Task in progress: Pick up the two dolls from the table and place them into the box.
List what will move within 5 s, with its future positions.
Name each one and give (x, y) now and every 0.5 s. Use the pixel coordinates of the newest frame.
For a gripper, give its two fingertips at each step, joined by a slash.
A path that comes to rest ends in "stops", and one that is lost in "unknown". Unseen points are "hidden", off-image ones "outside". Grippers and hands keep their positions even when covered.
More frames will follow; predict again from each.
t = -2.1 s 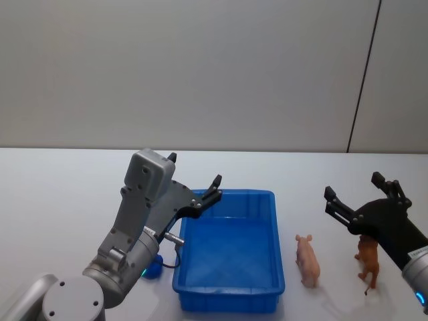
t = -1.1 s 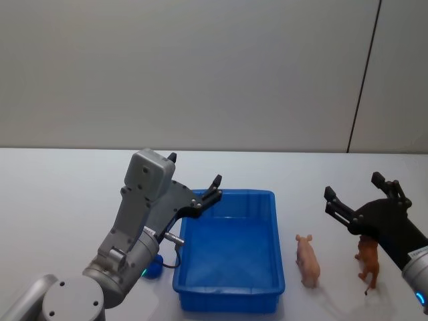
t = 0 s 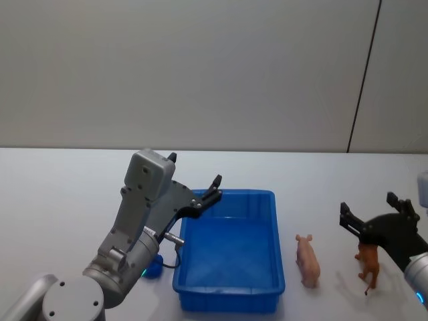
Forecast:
brown toy lion: (368, 257) (368, 257) (368, 257) (367, 256) (362, 247) (352, 219) (318, 202) (274, 226) (238, 247) (211, 249) (211, 249)
robot's right gripper: (343, 210)/(386, 199) (354, 233)/(397, 224) (350, 253)/(391, 246) (349, 264)/(378, 260) (354, 255)/(368, 253) (346, 224)/(360, 221) (313, 207)/(326, 202) (265, 211)/(278, 204) (212, 231)/(237, 213) (214, 238)/(247, 216) (249, 234)/(285, 217)

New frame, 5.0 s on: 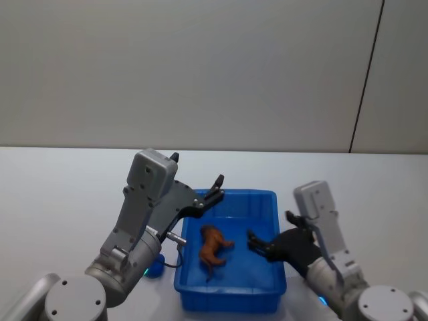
pink toy pig: (308, 261) (308, 261) (308, 261) (308, 261) (306, 258) (302, 239) (289, 210) (265, 217) (245, 258) stops
robot's right gripper: (249, 234)/(285, 217) (287, 236)/(326, 222) (293, 248)/(332, 235) (291, 262)/(326, 251) (293, 261)/(310, 255) (295, 238)/(308, 235) (283, 209)/(296, 204) (244, 208)/(259, 201) (216, 222)/(245, 205) (236, 218)/(273, 202) (280, 211)/(320, 199)

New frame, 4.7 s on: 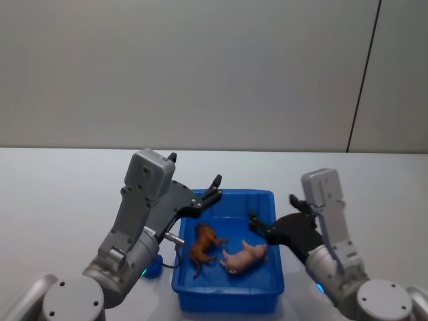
round blue toy: (150, 263) (150, 263) (150, 263) (150, 263) (150, 263) (150, 263) (150, 263) (150, 263) (150, 260) (152, 237) (168, 199)
robot's left gripper: (173, 155)/(216, 176) (171, 157)/(213, 177) (151, 171)/(194, 187) (136, 193)/(177, 205) (129, 217)/(167, 228) (127, 231)/(162, 242) (129, 238)/(163, 249) (138, 243)/(162, 251) (144, 244)/(154, 248) (146, 222)/(154, 226) (166, 183)/(172, 186)
robot's right gripper: (253, 215)/(290, 200) (291, 209)/(332, 199) (304, 208)/(346, 199) (307, 208)/(350, 199) stops

